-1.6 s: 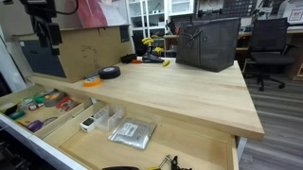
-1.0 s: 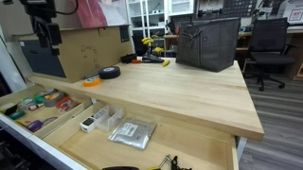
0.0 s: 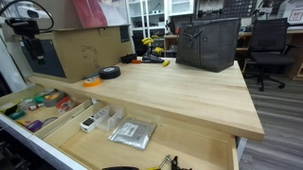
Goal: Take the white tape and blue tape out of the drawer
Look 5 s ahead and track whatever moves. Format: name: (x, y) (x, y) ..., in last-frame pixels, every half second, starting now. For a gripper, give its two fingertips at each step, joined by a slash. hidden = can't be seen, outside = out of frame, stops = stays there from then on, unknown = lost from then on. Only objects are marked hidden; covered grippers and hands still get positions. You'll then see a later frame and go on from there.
gripper: (43, 64)/(36, 60) (40, 73)/(36, 69) (50, 84)/(47, 80) (53, 97)/(51, 93) (53, 101)/(51, 96) (46, 107)/(46, 100) (46, 113)/(51, 104) (57, 114)/(62, 106) (57, 112)/(62, 103) (63, 114)/(67, 108) (63, 114)/(64, 112)

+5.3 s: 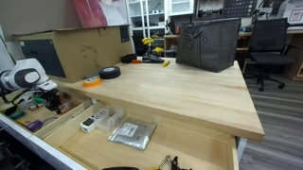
white tape in red dispenser: (63, 104) (52, 101) (58, 99) (68, 96) (83, 86) (94, 79) (99, 79) (103, 79) (107, 80) (106, 80) (104, 80)
gripper: (60, 113)/(61, 111) (48, 110)/(49, 108) (52, 107)/(54, 105) (62, 104)/(64, 102) (79, 95)/(81, 92) (90, 86)/(92, 85) (100, 83)/(102, 82) (105, 86)/(107, 85) (103, 83)/(106, 80) (92, 74)/(93, 72) (70, 78)/(70, 76)

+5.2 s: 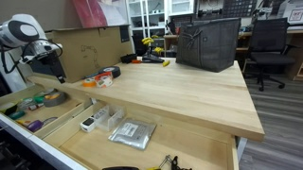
blue tape roll: (49, 123) (49, 123) (49, 123) (49, 123) (49, 123) (49, 123) (50, 123) (51, 120) (50, 114) (48, 107) (54, 100)
gripper: (64, 82)/(62, 81) (50, 93)/(46, 91) (43, 101)/(37, 99) (47, 110)/(42, 107) (50, 115)/(47, 110) (49, 122)/(48, 116) (53, 121)/(53, 117) (55, 118)/(55, 117) (53, 112)/(53, 111) (47, 105)/(47, 104) (53, 98)/(53, 97)

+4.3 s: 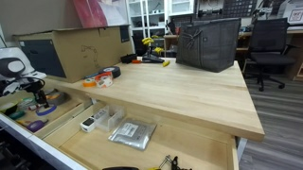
blue tape roll: (46, 110) (52, 102) (59, 95) (65, 88) (71, 82) (76, 77) (80, 77) (84, 76) (87, 76) (89, 76) (89, 76)
gripper: (48, 107)/(48, 106) (50, 100)/(51, 99) (58, 94)/(58, 93) (67, 87)/(67, 86) (71, 79)/(71, 79) (77, 75)/(77, 75) (82, 75)/(82, 74) (84, 74)/(84, 73) (88, 74)/(88, 74) stops

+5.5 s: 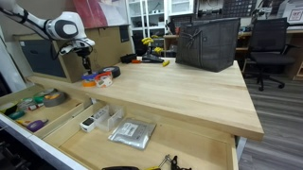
gripper: (91, 74)/(91, 73) (89, 75)/(88, 75) (87, 75)/(86, 75) (87, 75)/(86, 75) (87, 79)/(86, 79) (87, 79)/(86, 79) (89, 78)/(84, 79) (87, 69)/(75, 70) (79, 65)/(66, 65) (67, 68)/(54, 69) (54, 72)/(43, 72)

